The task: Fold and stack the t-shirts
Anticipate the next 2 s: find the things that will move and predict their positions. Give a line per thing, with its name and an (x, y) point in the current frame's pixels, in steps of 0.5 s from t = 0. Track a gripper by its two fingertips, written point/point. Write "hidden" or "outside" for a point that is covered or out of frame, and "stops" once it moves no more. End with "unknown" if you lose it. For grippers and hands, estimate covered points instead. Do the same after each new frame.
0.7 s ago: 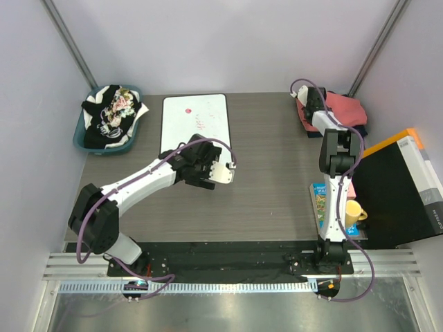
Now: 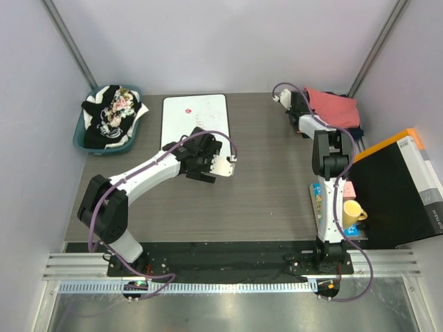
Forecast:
robot's left gripper: (203, 147)/(199, 171) (204, 147)/(199, 170) (205, 143)/(200, 167) (205, 139)/(201, 162) (177, 108)/(194, 127)
robot's right gripper: (308, 114)/(308, 114) (323, 102)/(323, 102) (356, 124)/(356, 124) (356, 128)/(356, 128) (331, 103)/(357, 96)

